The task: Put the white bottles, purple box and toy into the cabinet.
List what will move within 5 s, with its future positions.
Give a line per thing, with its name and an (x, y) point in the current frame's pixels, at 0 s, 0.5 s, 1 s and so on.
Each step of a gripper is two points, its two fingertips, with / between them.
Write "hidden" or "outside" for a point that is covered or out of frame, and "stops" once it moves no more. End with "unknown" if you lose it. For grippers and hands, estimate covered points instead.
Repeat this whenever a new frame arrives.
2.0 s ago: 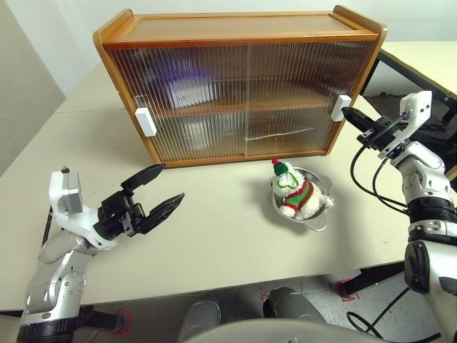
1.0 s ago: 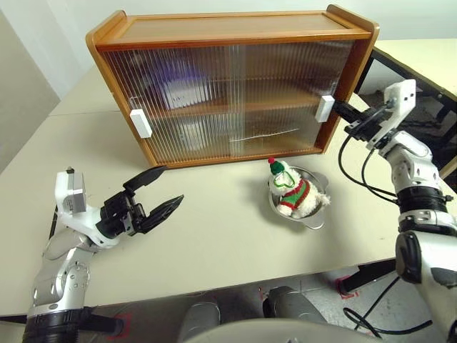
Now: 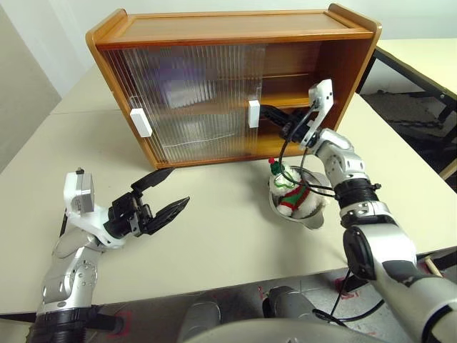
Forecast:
white plush dog with green hat and sweater: (299, 192) (299, 192) (299, 192) (299, 192) (305, 193) (306, 178) (315, 112) (318, 80) (321, 76) (326, 74) (323, 73)
right gripper: (259, 108)/(261, 106) (262, 120)/(268, 115) (291, 163)/(294, 147) (312, 198)/(314, 174) (304, 189)/(305, 175) (306, 168)/(306, 161) (321, 104)/(323, 99) (326, 69)/(331, 65) (319, 63)/(336, 57) (311, 58)/(341, 50) (308, 72)/(338, 56)

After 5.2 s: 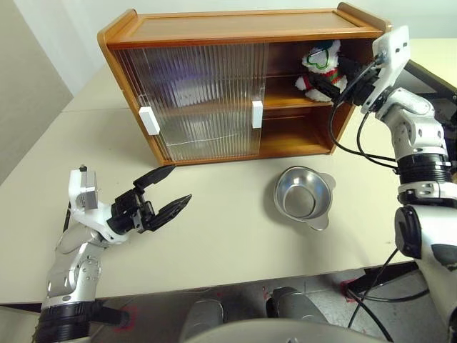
stainless steel bowl: (303, 197) (303, 197) (303, 197) (303, 197) (303, 197) (303, 197) (303, 197) (303, 197) (306, 198) (308, 189) (306, 167)
left gripper: (176, 165)/(192, 194) (177, 166)/(193, 195) (178, 166)/(193, 196) (178, 166)/(193, 196) (179, 166)/(194, 196) (177, 169)/(192, 199) (177, 171)/(192, 200) (179, 170)/(193, 200) (180, 170)/(194, 201) (185, 174)/(198, 206) (186, 176)/(199, 208)
right gripper: (307, 77)/(337, 58) (313, 77)/(342, 57) (320, 80)/(349, 58) (331, 75)/(348, 62) (341, 70)/(347, 65) (348, 122)/(352, 114) (344, 167)/(354, 160) (334, 180)/(343, 178) (324, 179)/(328, 178) (322, 164)/(325, 163) (324, 145)/(327, 143)

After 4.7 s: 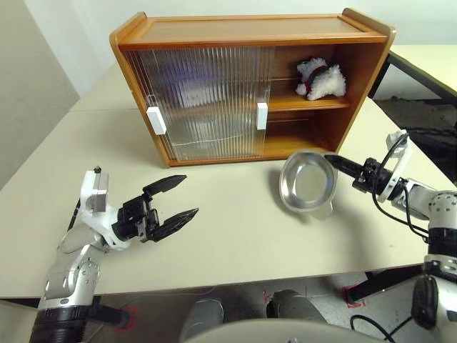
ribbed glass sliding door with white handle: (206, 104) (206, 104) (206, 104) (206, 104) (206, 104) (206, 104) (206, 104) (210, 104) (226, 103) (242, 102) (264, 102)
stainless steel bowl: (308, 182) (304, 156) (301, 138) (296, 129) stops
right gripper: (324, 156)/(326, 155) (325, 137)/(327, 136) (323, 125)/(326, 123) (317, 121)/(320, 119) (309, 126)/(312, 123) (292, 145)/(293, 141) (252, 136)/(255, 133) (238, 125)/(241, 123) (253, 119)/(256, 118) (267, 114)/(270, 113) (287, 110)/(290, 109)

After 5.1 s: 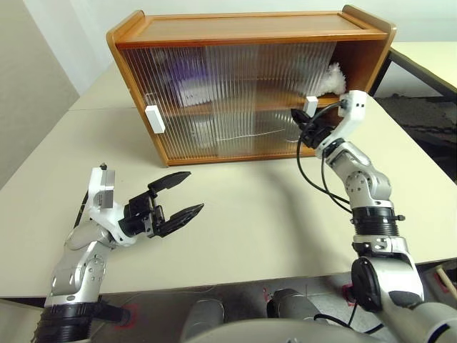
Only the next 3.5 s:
ribbed glass sliding door with white handle: (268, 101) (294, 100) (301, 99) stops
left gripper: (191, 172)/(204, 204) (191, 171)/(204, 203) (169, 165)/(185, 192) (127, 156)/(153, 174) (77, 161)/(111, 165) (69, 166)/(103, 169) (76, 169)/(110, 172) (91, 159)/(124, 163)
right gripper: (291, 110)/(293, 109) (321, 108)/(323, 107) (330, 124)/(337, 121) (334, 155)/(348, 150) (376, 149)/(399, 150) (373, 145)/(396, 146) (375, 142)/(399, 144) (387, 131)/(412, 132)

